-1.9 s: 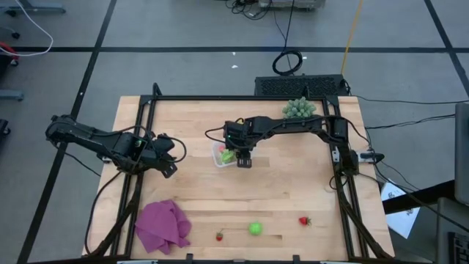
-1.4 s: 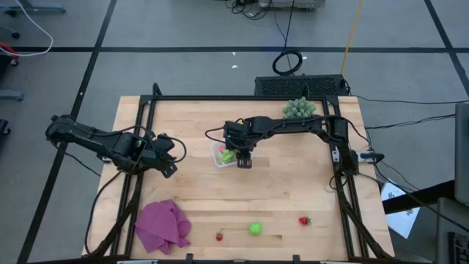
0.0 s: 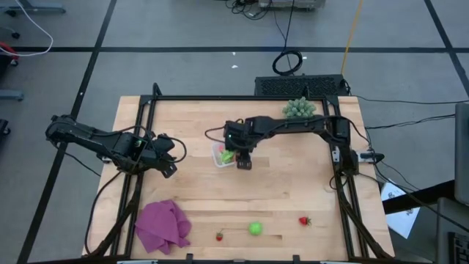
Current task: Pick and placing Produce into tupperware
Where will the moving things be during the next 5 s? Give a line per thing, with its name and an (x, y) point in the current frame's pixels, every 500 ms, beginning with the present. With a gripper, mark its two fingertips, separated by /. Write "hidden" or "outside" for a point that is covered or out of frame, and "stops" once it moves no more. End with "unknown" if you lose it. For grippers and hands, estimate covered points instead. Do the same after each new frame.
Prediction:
robot's left gripper: (170, 149)/(176, 158) (174, 151)/(179, 160) (190, 176)/(193, 187) (193, 202)/(193, 213) (187, 190)/(188, 202) (185, 182)/(187, 194) (185, 184)/(186, 196) (185, 184)/(186, 196) (186, 181)/(188, 192) stops
robot's right gripper: (237, 161)/(237, 153) (243, 204)/(240, 195) (253, 218)/(252, 208) (254, 223)/(254, 213) (250, 235)/(254, 226) (254, 237)/(261, 231) (258, 236)/(264, 229) (262, 241)/(267, 233) (256, 232)/(260, 223) (252, 234)/(256, 225) (257, 234)/(260, 225)

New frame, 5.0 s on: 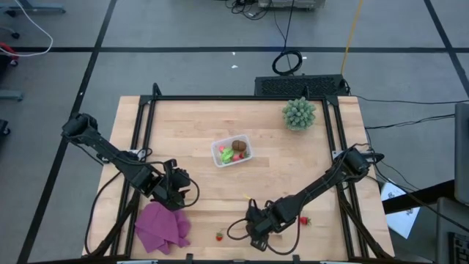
robot's right gripper: (257, 234)/(260, 225) (256, 234)/(260, 225) (252, 227)/(256, 218) (251, 227)/(254, 218) (250, 224)/(253, 215) (249, 224)/(253, 214) (249, 224)/(254, 215) (251, 228)/(255, 219) (250, 226)/(255, 217) (244, 229)/(249, 220) (244, 225)/(249, 217)

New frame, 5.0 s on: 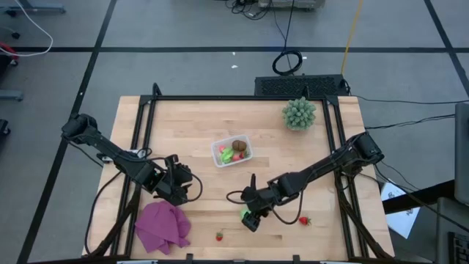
robot's right gripper: (244, 225)/(249, 217) (253, 221)/(259, 213) (245, 207)/(251, 198) (235, 214)/(240, 204) (242, 210)/(247, 199) (249, 213)/(254, 202) (242, 216)/(246, 203) (236, 217)/(240, 204) (223, 229)/(227, 217) (229, 228)/(229, 215) (230, 228)/(231, 214)

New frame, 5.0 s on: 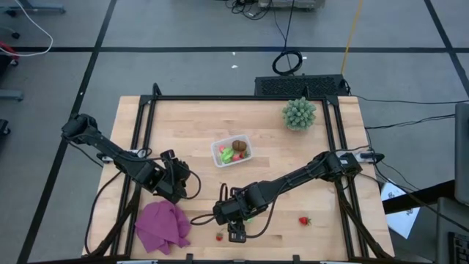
robot's right gripper: (230, 228)/(231, 214) (238, 224)/(240, 212) (245, 222)/(247, 210) (245, 222)/(247, 210) (245, 223)/(247, 211) (244, 222)/(245, 212) (243, 221)/(244, 210) (235, 194)/(237, 183) (232, 155)/(236, 145) (233, 154)/(236, 144) (238, 156)/(241, 147)

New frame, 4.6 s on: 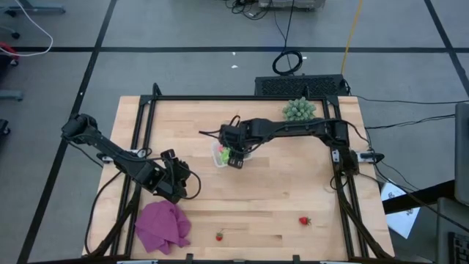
robot's left gripper: (185, 165)/(189, 176) (186, 165)/(189, 176) (186, 165)/(189, 175) (186, 165)/(189, 175) (186, 165)/(189, 176) (186, 165)/(189, 176) (189, 168)/(193, 179) (198, 173)/(201, 184) stops
robot's right gripper: (233, 154)/(236, 144) (238, 156)/(241, 147) (237, 156)/(241, 145) (237, 155)/(240, 144) (248, 168)/(253, 157) (274, 214)/(281, 202) (297, 226)/(300, 212) (306, 227)/(305, 213) (306, 228)/(303, 214) (305, 227)/(303, 214) (304, 224)/(303, 215)

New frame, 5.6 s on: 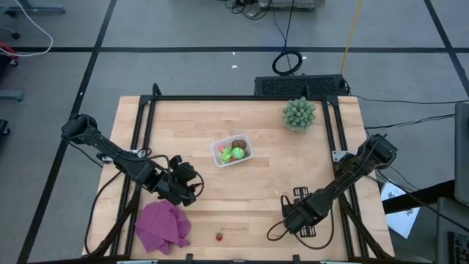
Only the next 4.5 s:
red toy strawberry: hidden hidden (247, 164) (240, 153) (232, 142) (235, 142) stops
robot's left gripper: (198, 173)/(201, 184) (197, 173)/(201, 184) (197, 174)/(201, 185) (193, 173)/(197, 184) (186, 168)/(190, 178) (186, 164)/(190, 174) stops
robot's right gripper: (301, 218)/(300, 211) (279, 205)/(278, 198) (245, 170)/(244, 162) (225, 145)/(225, 138) (231, 147)/(231, 141) (234, 147)/(234, 141) (236, 149)/(236, 144) stops

